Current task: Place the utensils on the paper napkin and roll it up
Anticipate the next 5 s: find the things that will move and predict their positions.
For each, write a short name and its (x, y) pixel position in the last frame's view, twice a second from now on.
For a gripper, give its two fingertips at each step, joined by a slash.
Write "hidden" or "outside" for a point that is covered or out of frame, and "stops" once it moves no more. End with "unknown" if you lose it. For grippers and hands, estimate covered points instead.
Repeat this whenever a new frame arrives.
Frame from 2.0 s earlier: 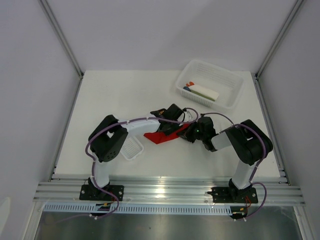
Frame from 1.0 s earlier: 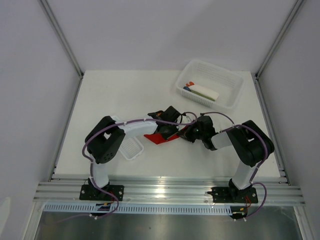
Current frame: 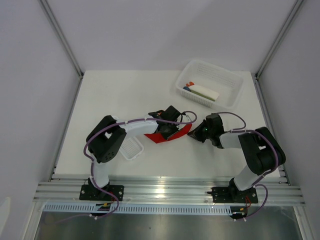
robot's right gripper: (189, 134)/(189, 134) (186, 130)/(186, 130) (180, 128)/(181, 129) (176, 130)/(177, 131) (187, 128)/(188, 129) (194, 128)/(195, 130) (186, 127)/(189, 132) (191, 130)/(191, 131) (180, 136)/(180, 136) (178, 133)/(178, 133) (179, 133)/(179, 133)

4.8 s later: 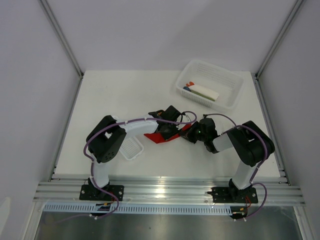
robot's left gripper: (166, 132)/(169, 138) (168, 130)/(170, 135) (171, 134)/(171, 134) (166, 139)/(166, 140) (165, 140)/(165, 140) (164, 139)/(164, 140) (170, 134)/(171, 135) stops
robot's right gripper: (179, 133)/(179, 133) (179, 133)/(179, 133) (179, 133)/(179, 133) (179, 133)/(179, 133) (180, 133)/(180, 133) (180, 134)/(180, 134) (180, 134)/(180, 134) (183, 133)/(183, 133) (192, 134)/(192, 134) (188, 128)/(188, 128) (192, 134)/(192, 134)

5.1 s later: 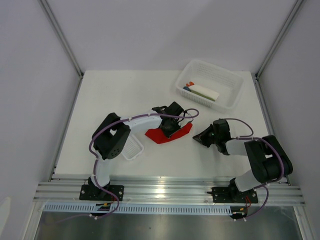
robot's left gripper: (170, 135)/(170, 136) (170, 135)/(170, 136) (170, 135)/(170, 136) (169, 135)/(170, 136) (169, 135)/(170, 137) (169, 135)/(170, 137) (168, 134)/(170, 138) (165, 127)/(171, 137) (160, 117)/(169, 124) (164, 116)/(171, 121) (164, 121)/(172, 126)
robot's right gripper: (193, 137)/(193, 137) (187, 133)/(187, 133) (185, 131)/(185, 131) (181, 131)/(181, 131) (177, 129)/(177, 129) (173, 131)/(173, 131) stops

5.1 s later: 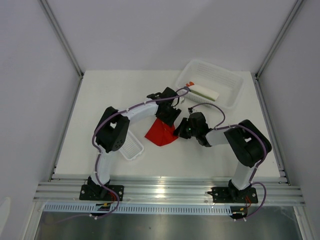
robot's left gripper: (165, 122)/(172, 126) (164, 128)/(166, 130) (163, 128)/(165, 130) (162, 127)/(165, 130) (159, 125)/(167, 132) (160, 128)/(168, 133) (160, 131)/(164, 134) (159, 135)/(161, 137) stops
robot's right gripper: (173, 133)/(173, 133) (172, 133)/(172, 133) (169, 134)/(169, 134) (169, 138)/(169, 138) (169, 137)/(169, 137) (169, 136)/(169, 136) (169, 137)/(169, 137) (169, 136)/(169, 136) (166, 143)/(166, 143) (168, 145)/(168, 145) (167, 139)/(167, 139)

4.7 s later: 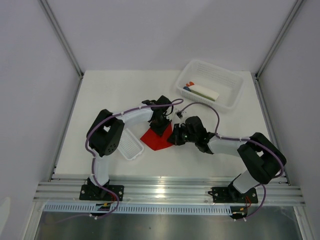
robot's left gripper: (159, 135)/(161, 137) (160, 135)/(162, 137) (159, 135)/(161, 137) (158, 135)/(160, 137) (157, 135)/(160, 137) (156, 134)/(159, 136) (155, 129)/(161, 134) (148, 121)/(156, 127) (144, 132)/(151, 138) (145, 141)/(152, 145) (148, 145)/(151, 146)
robot's right gripper: (167, 140)/(167, 140) (168, 142)/(168, 142) (168, 138)/(168, 138) (167, 136)/(167, 136) (164, 135)/(164, 135) (164, 135)/(164, 135) (165, 133)/(165, 133) (165, 133)/(165, 133) (169, 134)/(169, 134) stops

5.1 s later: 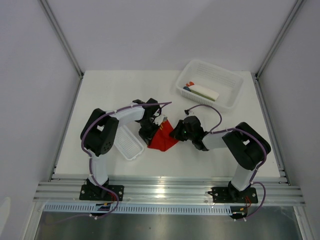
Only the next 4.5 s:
robot's left gripper: (149, 145)/(150, 145) (154, 137)/(154, 137) (165, 128)/(165, 128) (166, 129)/(166, 129) (166, 129)/(166, 129) (168, 130)/(168, 130) (171, 131)/(171, 131) stops
robot's right gripper: (170, 134)/(170, 134) (170, 134)/(170, 134) (169, 135)/(169, 135) (169, 134)/(170, 134) (176, 129)/(178, 129) (172, 135)/(172, 135) (168, 137)/(168, 137) (171, 139)/(171, 139) (174, 137)/(180, 137) (166, 140)/(172, 140)

